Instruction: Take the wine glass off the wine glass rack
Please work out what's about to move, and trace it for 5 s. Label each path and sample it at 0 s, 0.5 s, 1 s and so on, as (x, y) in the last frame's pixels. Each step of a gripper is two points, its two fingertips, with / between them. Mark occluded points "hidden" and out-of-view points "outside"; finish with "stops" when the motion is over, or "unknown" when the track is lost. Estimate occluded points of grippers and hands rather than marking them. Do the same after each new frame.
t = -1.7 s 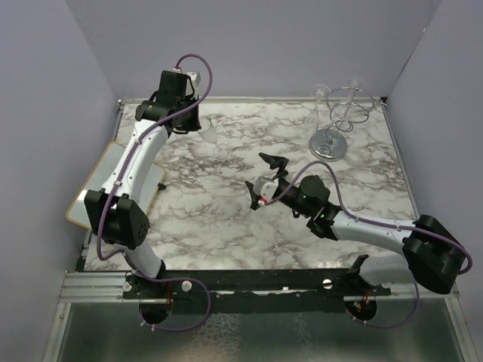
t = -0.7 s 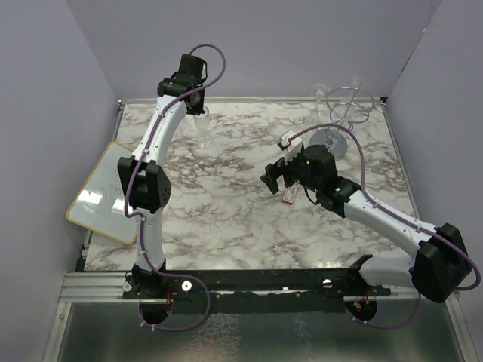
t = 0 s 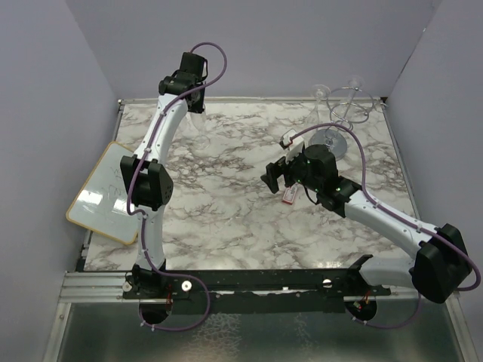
robot's left gripper: (188, 109)/(195, 110) (183, 100)/(198, 102) (185, 102)/(204, 104) (225, 160)/(240, 163) (234, 170)/(250, 177) (232, 169)/(249, 177) stops
robot's right gripper: (262, 176)/(283, 160) (263, 177)/(284, 161) (269, 157)/(295, 145) (288, 115)/(317, 110) (294, 97)/(323, 93) (301, 99)/(327, 90) (299, 101)/(318, 88) (305, 94)/(317, 86) (305, 94)/(314, 87) (307, 91)/(313, 86) (309, 92)/(314, 88)

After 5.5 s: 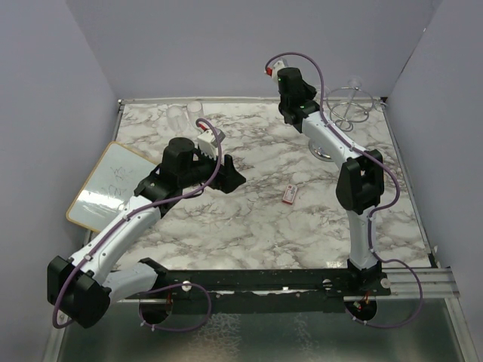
clear champagne flute: (315, 113) (315, 113) (313, 111) (305, 110) (279, 115) (254, 138) (257, 153) (260, 151) (260, 152) (260, 156) (255, 147)
robot's left gripper: (229, 170)/(246, 179) (229, 170)/(245, 179) (229, 170)/(245, 179) (228, 170)/(245, 179) (227, 170)/(244, 180) (216, 156)/(237, 163) (207, 149)/(228, 151) (228, 149)/(241, 150) (235, 153)/(242, 153) (240, 158)/(241, 158) (236, 157)/(237, 157)
robot's right gripper: (312, 90)/(314, 88) (314, 88)/(315, 86) (315, 86)/(316, 85) (309, 78)/(310, 77) (290, 80)/(292, 79) (279, 110)/(280, 109) (291, 141)/(292, 141) (295, 139)/(295, 140) (295, 138)/(296, 139) (297, 138)/(298, 138) (294, 147)/(304, 149)

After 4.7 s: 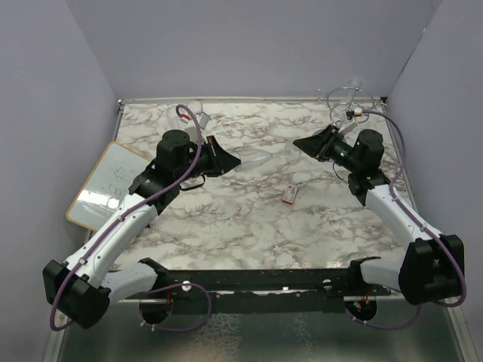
clear champagne flute: (261, 158) (251, 140) (245, 137) (228, 131) (218, 131) (217, 132) (216, 131) (217, 129) (218, 125) stops
robot's left gripper: (239, 160)/(240, 160) (232, 142)/(233, 142) (229, 133)/(230, 133) (215, 124)/(217, 124) (208, 122)/(209, 123) (206, 125)/(208, 125) (205, 124)/(209, 125) (206, 118)/(212, 120) (207, 110)/(215, 112) (201, 101)/(219, 105) (201, 89)/(224, 96)
robot's right gripper: (295, 141)/(298, 142) (300, 145)/(314, 144) (311, 143)/(329, 139) (312, 145)/(331, 141) (312, 145)/(331, 141) (312, 146)/(330, 142) (312, 147)/(330, 143) (312, 147)/(330, 143) (311, 147)/(330, 144) (311, 146)/(329, 143) (321, 131)/(343, 127)

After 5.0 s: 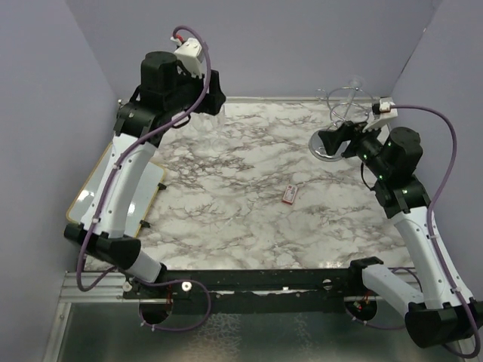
robot's left gripper: (202, 90)/(225, 97) (229, 154)/(245, 164) (226, 167)/(241, 181) (225, 172)/(240, 186) stops
robot's right gripper: (322, 131)/(344, 127) (343, 93)/(374, 94) (368, 65)/(394, 75) (366, 67)/(384, 82) (365, 68)/(376, 79) (366, 67)/(376, 75) (361, 76)/(369, 83) (359, 78)/(365, 83) (358, 79)/(362, 82) stops

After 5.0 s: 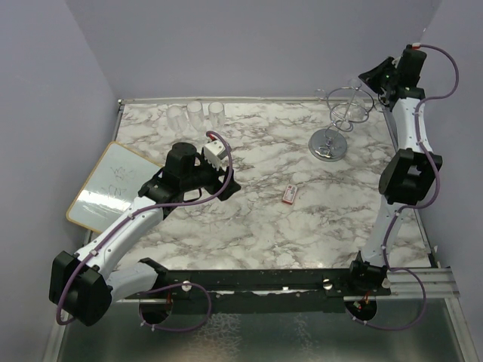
clear wine glass: (354, 103) (352, 103) (352, 99) (351, 96) (352, 90) (342, 83) (326, 78) (322, 72) (334, 59) (314, 72) (276, 120)
robot's left gripper: (227, 173)/(241, 186) (227, 173)/(241, 187) (227, 173)/(241, 187) (227, 173)/(241, 187) (227, 173)/(241, 187) (227, 173)/(241, 187) (227, 173)/(241, 187) (227, 175)/(241, 188) (227, 175)/(241, 188) (227, 175)/(241, 188) (236, 158)/(252, 164)
robot's right gripper: (360, 77)/(362, 78) (364, 80)/(364, 81) (364, 74)/(364, 75) (362, 74)/(362, 75) (364, 67)/(364, 68) (356, 60)/(356, 61) (332, 58)/(332, 59) (329, 50)/(330, 51) (343, 35)/(343, 36) (314, 52)/(314, 53) (281, 106)/(281, 107)

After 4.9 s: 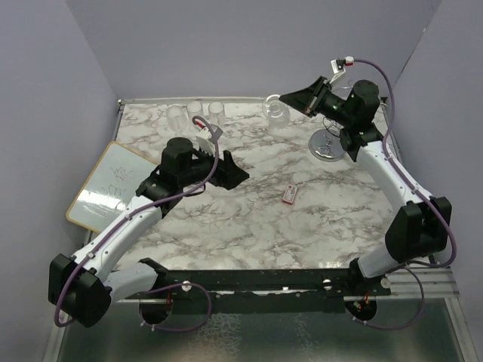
clear wine glass: (277, 115) (273, 145) (269, 148) (262, 146) (254, 140) (261, 163) (266, 183) (269, 194) (271, 199) stops
robot's left gripper: (233, 167)/(249, 175) (251, 147)/(262, 145) (259, 149)/(264, 147) (263, 150)/(263, 150) (257, 168)/(257, 169) (250, 203)/(250, 204) (249, 222)/(249, 223) (249, 230)/(249, 231) (249, 232)/(249, 233) (248, 233)/(247, 234) (247, 216)/(245, 233)
robot's right gripper: (282, 96)/(282, 97) (277, 131)/(277, 131) (272, 135)/(272, 135) (270, 138)/(270, 138) (275, 138)/(286, 129) (281, 148)/(295, 133) (273, 161)/(275, 153) (275, 175)/(274, 175) (276, 180)/(275, 181) (277, 186)/(276, 186) (277, 187)/(277, 187)

